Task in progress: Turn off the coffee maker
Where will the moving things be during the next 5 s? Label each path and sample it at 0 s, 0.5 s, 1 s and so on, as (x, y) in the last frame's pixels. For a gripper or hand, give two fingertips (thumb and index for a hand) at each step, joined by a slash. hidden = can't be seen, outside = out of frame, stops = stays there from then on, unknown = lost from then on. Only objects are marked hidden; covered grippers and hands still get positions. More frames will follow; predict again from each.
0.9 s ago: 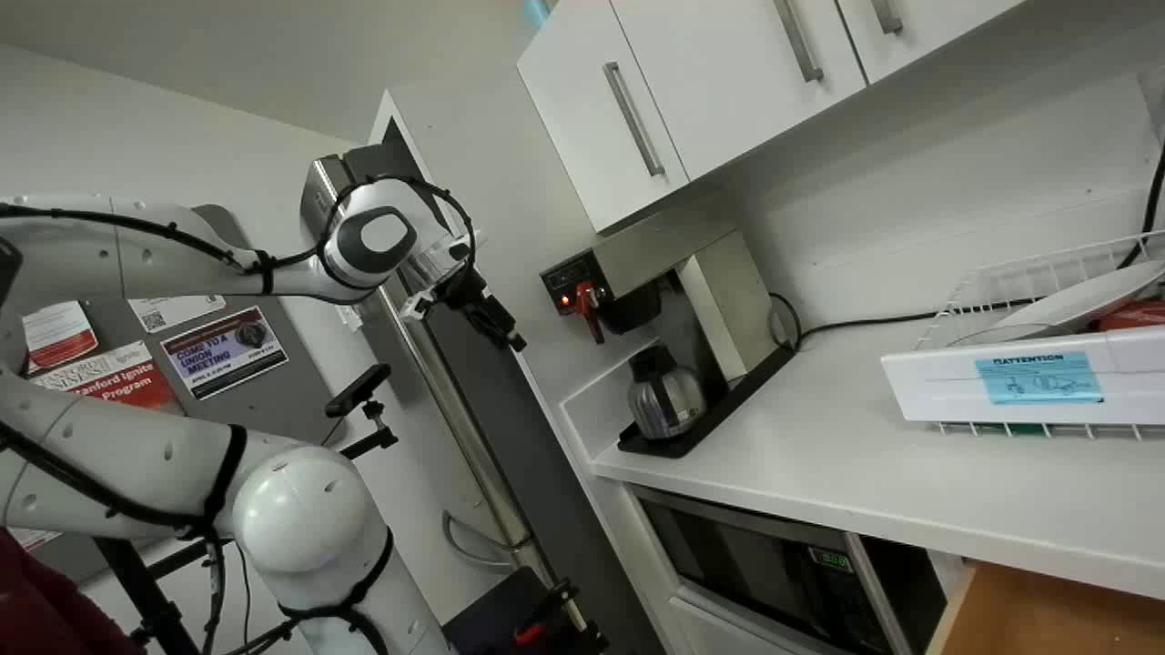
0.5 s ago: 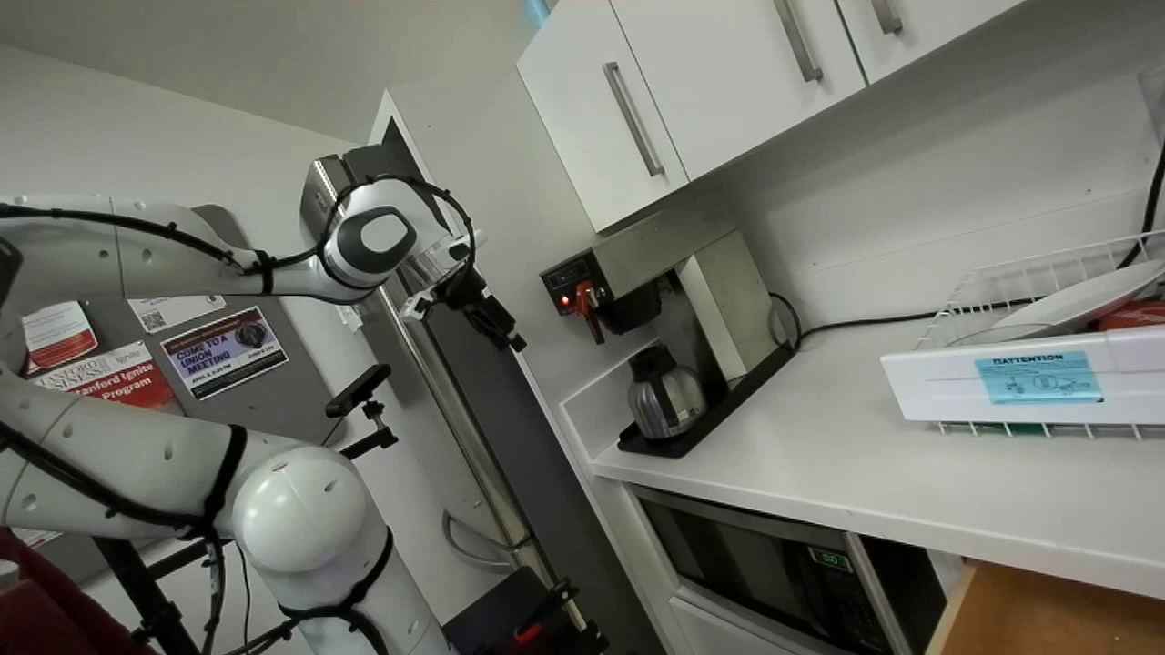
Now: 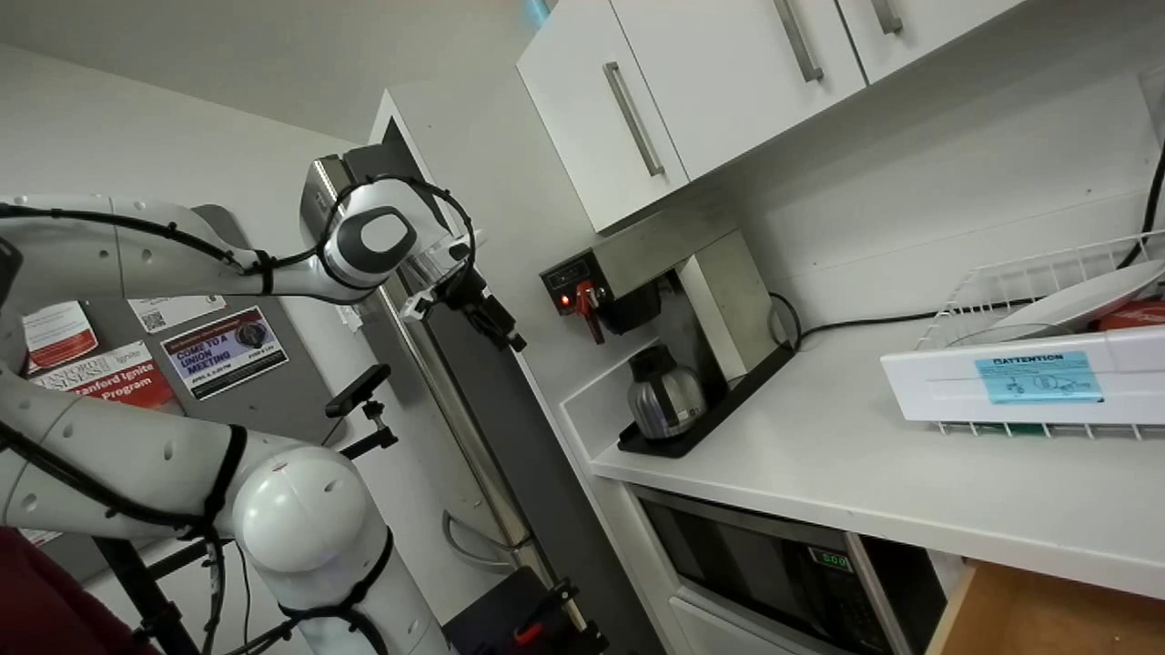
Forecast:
white VR controller: hidden (13, 573) (30, 565) (48, 557) (65, 550) (71, 550) (78, 551) (86, 551) (97, 549) stops
human hand: outside (9, 575)/(36, 575) (28, 570)/(58, 567) (48, 564)/(82, 559) (66, 559)/(102, 552) (72, 561)/(105, 554) (77, 563)/(109, 557) (83, 564)/(113, 558) (89, 563)/(120, 558) stops
gripper: (523, 347)/(506, 347) (519, 347)/(503, 349) (524, 336)/(518, 337) (538, 321)/(538, 321) (544, 313)/(544, 313) (555, 311)/(555, 311) (560, 299)/(560, 299) stops

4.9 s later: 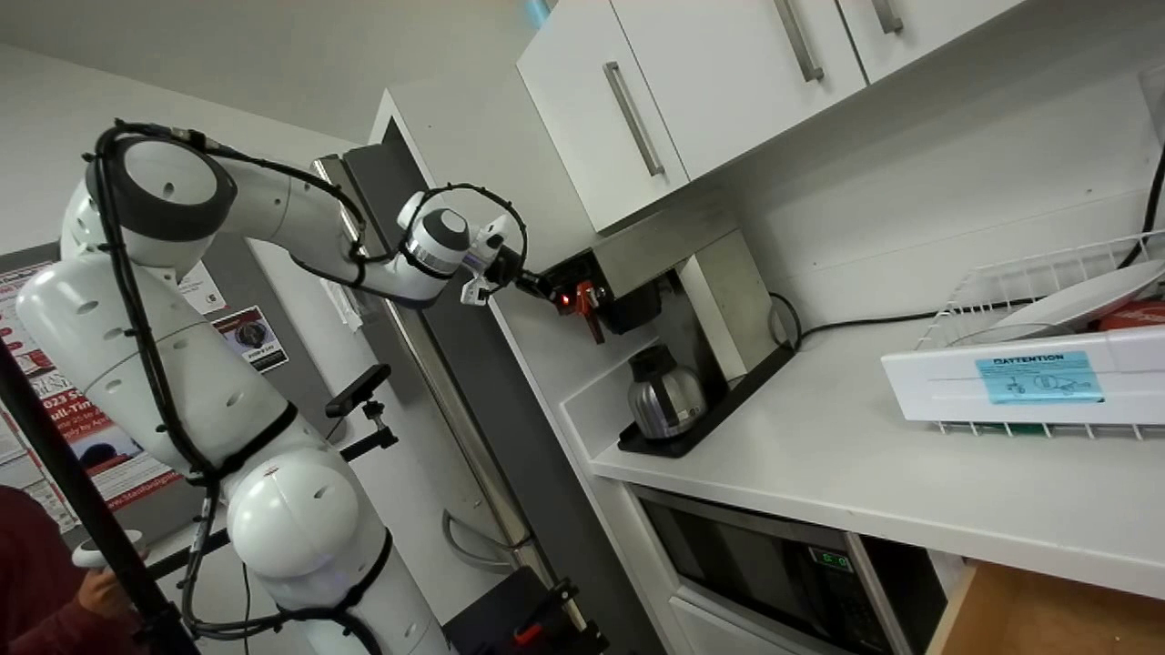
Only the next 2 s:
white VR controller: (109, 557) (81, 552) (56, 548) hidden hidden
human hand: (102, 568)/(133, 566) (77, 561)/(110, 556) (55, 555)/(91, 548) outside outside
gripper: (561, 302)/(561, 302) (562, 304)/(562, 304) (573, 318)/(573, 318) (534, 307)/(534, 307) (491, 303)/(491, 303)

